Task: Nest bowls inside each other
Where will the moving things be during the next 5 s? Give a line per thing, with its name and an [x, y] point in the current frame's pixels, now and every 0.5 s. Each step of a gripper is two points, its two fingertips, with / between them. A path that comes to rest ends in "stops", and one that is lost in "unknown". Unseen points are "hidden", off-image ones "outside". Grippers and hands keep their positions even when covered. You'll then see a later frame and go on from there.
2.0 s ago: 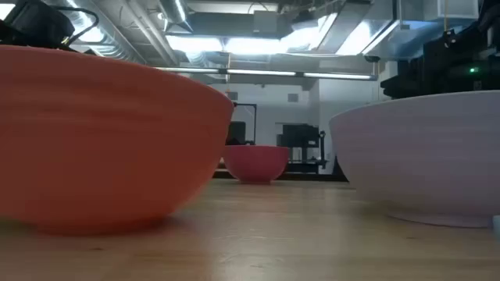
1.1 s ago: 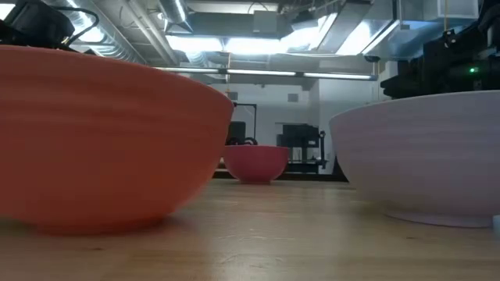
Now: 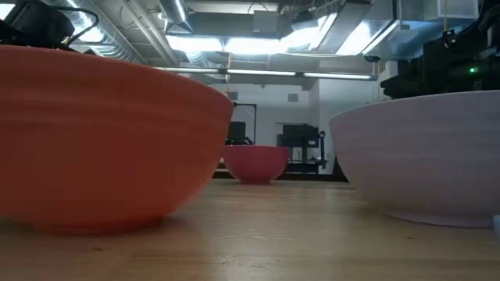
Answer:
robot's right gripper: [380, 86]/[383, 92] [380, 86]/[383, 92] [380, 80]/[383, 86] [381, 77]/[384, 85] [380, 73]/[382, 82] [381, 69]/[381, 78] [395, 48]/[393, 56] [394, 62]/[390, 71] [414, 85]/[409, 95] [426, 110]/[421, 118] [426, 123]/[421, 131]

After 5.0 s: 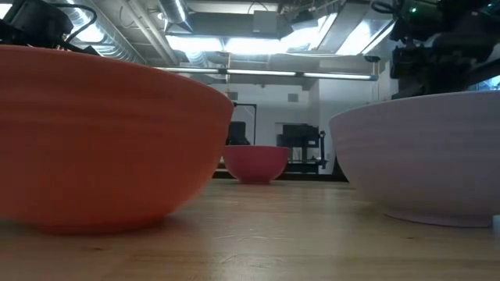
cream bowl: hidden hidden hidden hidden hidden hidden [301, 101] [289, 124] [278, 91] [270, 110] [265, 122]
robot's right gripper: [426, 123]/[421, 131] [423, 141]/[418, 148] [421, 152]/[417, 158] [419, 159]/[419, 159] [400, 153]/[400, 154] [348, 104]/[348, 104] [306, 100]/[306, 100] [285, 122]/[285, 122] [273, 94]/[273, 94] [265, 113]/[265, 113] [256, 123]/[256, 124]

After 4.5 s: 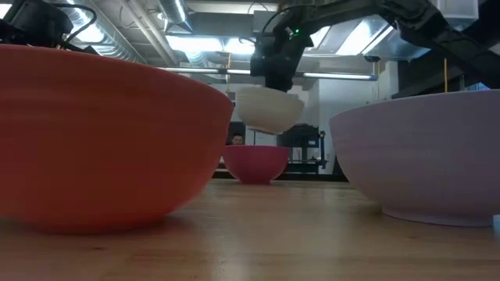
cream bowl: [270, 110] [265, 122] [260, 133] [257, 145] [256, 154] stops
robot's right gripper: [265, 113]/[265, 113] [256, 123]/[256, 124] [254, 132]/[254, 132] [254, 140]/[254, 140] [252, 138]/[252, 140] [248, 93]/[247, 95] [263, 36]/[261, 40] [284, 1]/[284, 1] [302, 39]/[302, 40] [322, 41]/[321, 44] [330, 48]/[329, 51]

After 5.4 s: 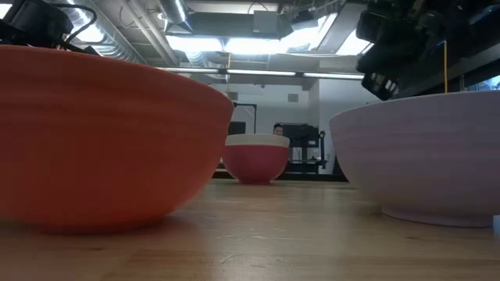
lavender bowl: [445, 156] [445, 156] [445, 156] [445, 156] [445, 156] [448, 152] [467, 137] [453, 122] [372, 87] [319, 80] [286, 86]
robot's right gripper: [363, 66]/[362, 70] [376, 68]/[370, 83] [398, 95]/[389, 114] [427, 105]/[410, 126] [443, 123]/[422, 141] [436, 133]/[421, 145] [429, 148]/[427, 150] [411, 144]/[411, 144] [343, 98]/[342, 98] [314, 87]/[314, 87] [279, 82]/[279, 83]

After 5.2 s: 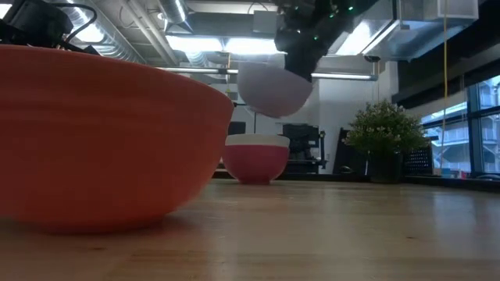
lavender bowl: [275, 90] [266, 106] [262, 115] [259, 120] [255, 128] [257, 135] [259, 142] [260, 146] stops
robot's right gripper: [276, 91]/[276, 91] [270, 111]/[270, 111] [265, 113]/[265, 113] [264, 121]/[264, 121] [259, 135]/[259, 135] [270, 143]/[270, 143] [265, 141]/[266, 143] [252, 120]/[255, 124] [251, 68]/[252, 74] [272, 29]/[272, 37] [293, 24]/[292, 32]

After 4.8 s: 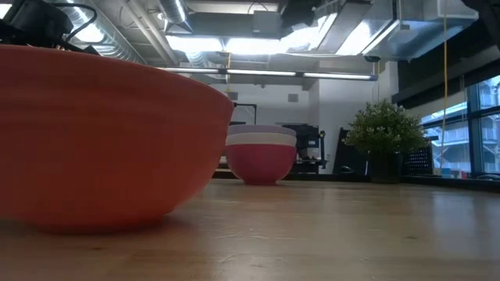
robot's left gripper: [127, 117]/[131, 116] [127, 117]/[131, 116] [135, 105]/[138, 102] [140, 97]/[142, 93] [148, 89]/[149, 83] [164, 85]/[167, 80] [173, 97]/[176, 91] [172, 124]/[175, 119] [169, 139]/[172, 135] [168, 142]/[171, 140] [164, 154]/[167, 152]
robot's right gripper: [283, 18]/[282, 27] [312, 39]/[313, 46] [343, 52]/[341, 63] [360, 76]/[357, 87] [362, 87]/[359, 97] stops

